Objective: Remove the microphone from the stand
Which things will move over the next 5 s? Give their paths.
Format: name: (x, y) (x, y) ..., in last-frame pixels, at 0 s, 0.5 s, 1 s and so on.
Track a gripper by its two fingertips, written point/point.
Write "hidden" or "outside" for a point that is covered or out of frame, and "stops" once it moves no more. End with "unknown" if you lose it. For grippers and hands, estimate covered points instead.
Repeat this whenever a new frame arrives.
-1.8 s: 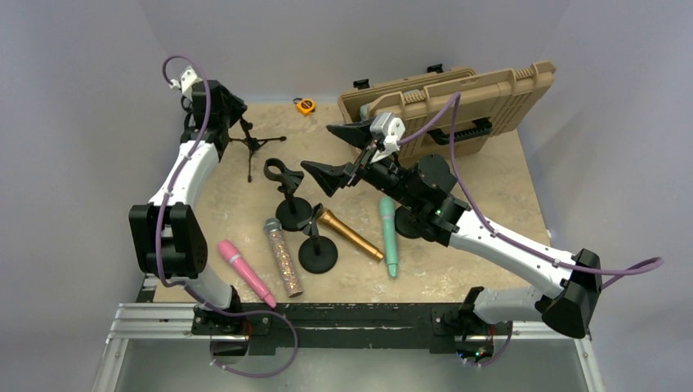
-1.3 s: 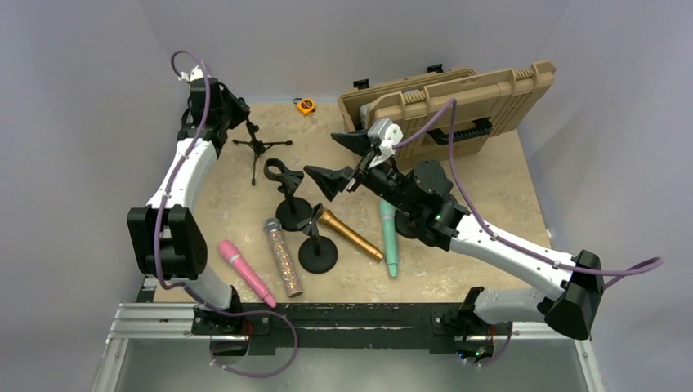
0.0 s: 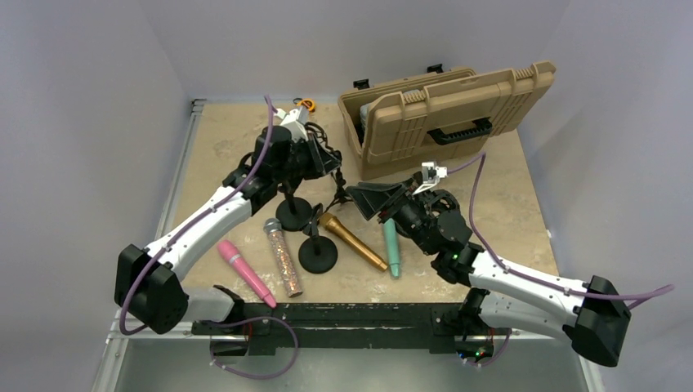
black tripod stand with shock mount: (330, 171) (328, 168) (327, 166) (325, 164) (325, 164) (325, 163) (320, 160) (314, 165) (309, 177) (316, 175) (320, 174)
robot's left gripper: (336, 162)/(339, 162) (332, 165)/(347, 163) (307, 157)/(328, 160) (278, 147)/(304, 155) (274, 149)/(301, 158) (274, 150)/(300, 160) (273, 150)/(300, 160) (272, 149)/(300, 159) (268, 143)/(291, 136) (279, 139)/(295, 131) (291, 145)/(298, 142)
robot's right gripper: (348, 187)/(358, 183) (339, 190)/(350, 189) (332, 185)/(344, 186) (335, 185)/(348, 187) (335, 178)/(346, 179) (340, 179)/(345, 180) (333, 176)/(339, 177) (327, 182)/(333, 183) (322, 195)/(327, 194) (332, 192)/(338, 191) (333, 190)/(340, 189)

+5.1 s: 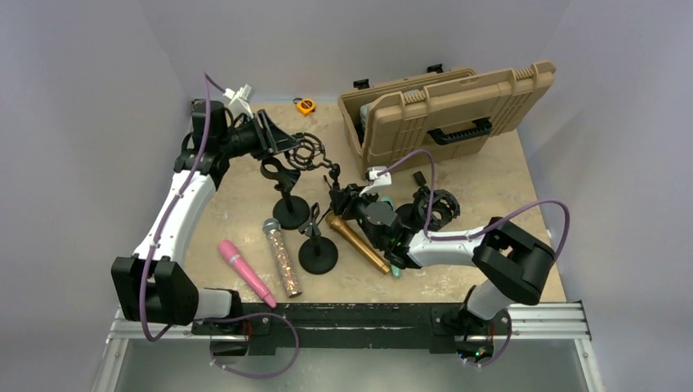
robot's right gripper: (331, 191)/(341, 189) (328, 185)/(345, 183) (330, 191)/(344, 190) (334, 195)/(342, 195) (328, 189)/(335, 190) (319, 202)/(339, 202) (331, 180)/(344, 179) (330, 186)/(342, 185) stops

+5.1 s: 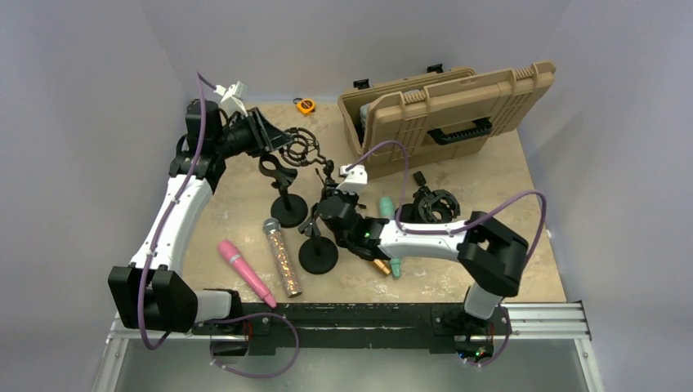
robot's left gripper: (287, 140)/(293, 139) (292, 144)/(298, 142) (293, 144)/(298, 142) (292, 143)/(298, 142) (282, 136)/(288, 135) (289, 144)/(299, 142) (274, 148)/(292, 145) stops
robot's right gripper: (324, 190)/(337, 191) (332, 179)/(347, 177) (328, 187)/(342, 186) (333, 190)/(335, 190) (322, 185)/(327, 186) (314, 200)/(338, 199) (332, 172)/(360, 172) (320, 152)/(336, 155) (320, 159)/(331, 162) (320, 165)/(329, 166) (325, 180)/(343, 180)

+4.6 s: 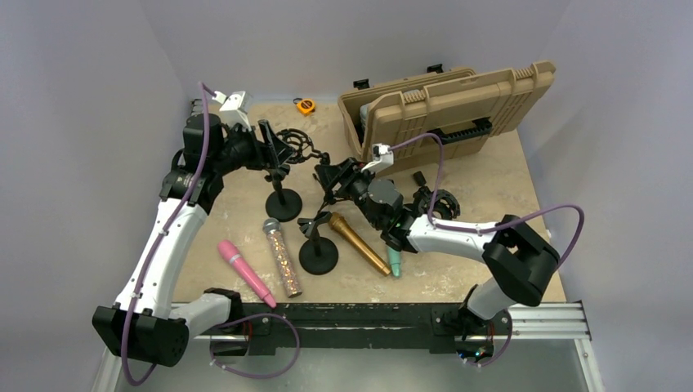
robot's left gripper: (274, 149)/(294, 149) (277, 149)/(295, 150) (279, 149)/(294, 149) (280, 148)/(295, 148) (281, 148)/(296, 148) (281, 148)/(296, 148) (286, 136)/(298, 134) stops
robot's right gripper: (317, 166)/(332, 168) (325, 182)/(342, 182) (324, 189)/(338, 188) (326, 180)/(336, 179) (326, 181)/(337, 179) (330, 182)/(334, 182) (319, 184)/(320, 184) (316, 171)/(331, 169) (321, 176)/(338, 175) (319, 170)/(336, 171) (319, 168)/(335, 169)

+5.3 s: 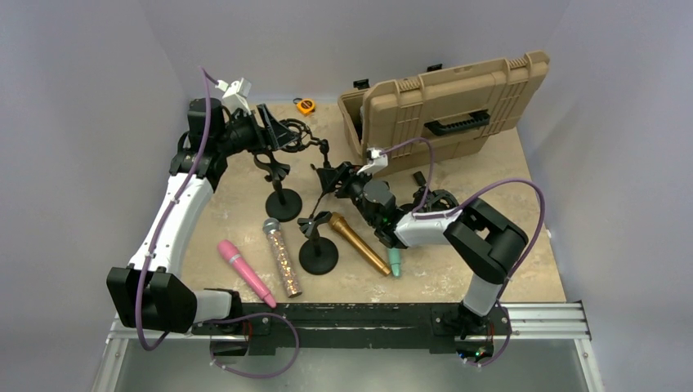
robot's left gripper: (283, 138)/(297, 136) (278, 139)/(297, 137) (267, 138)/(298, 142) (299, 126)/(323, 138) (316, 137)/(329, 145) (320, 144)/(328, 150) (322, 147)/(329, 152) (330, 148)/(337, 154) stops
robot's right gripper: (319, 169)/(336, 170) (324, 180)/(342, 180) (321, 180)/(337, 179) (324, 175)/(339, 172) (321, 176)/(337, 174) (318, 173)/(332, 172) (318, 170)/(333, 171) (321, 174)/(334, 178) (323, 177)/(335, 182) (334, 179)/(335, 180) (327, 180)/(331, 181)

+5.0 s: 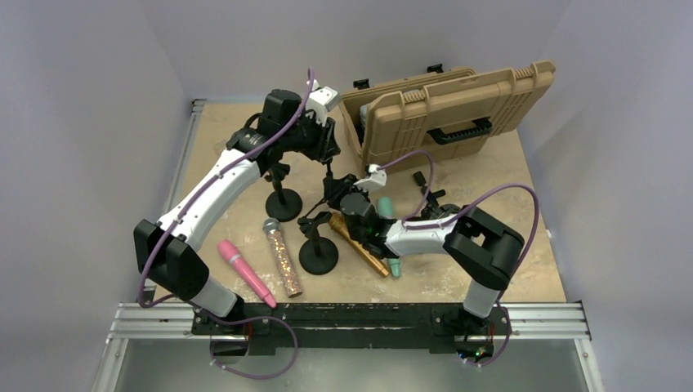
robot's left gripper: (334, 149)/(340, 152) (332, 148)/(340, 153) (330, 152)/(347, 162) (320, 153)/(338, 163) (315, 157)/(333, 166) (315, 159)/(332, 167) (314, 159)/(331, 167) (310, 156)/(325, 162) (309, 146)/(328, 152) (325, 146)/(336, 149) (319, 145)/(328, 147)

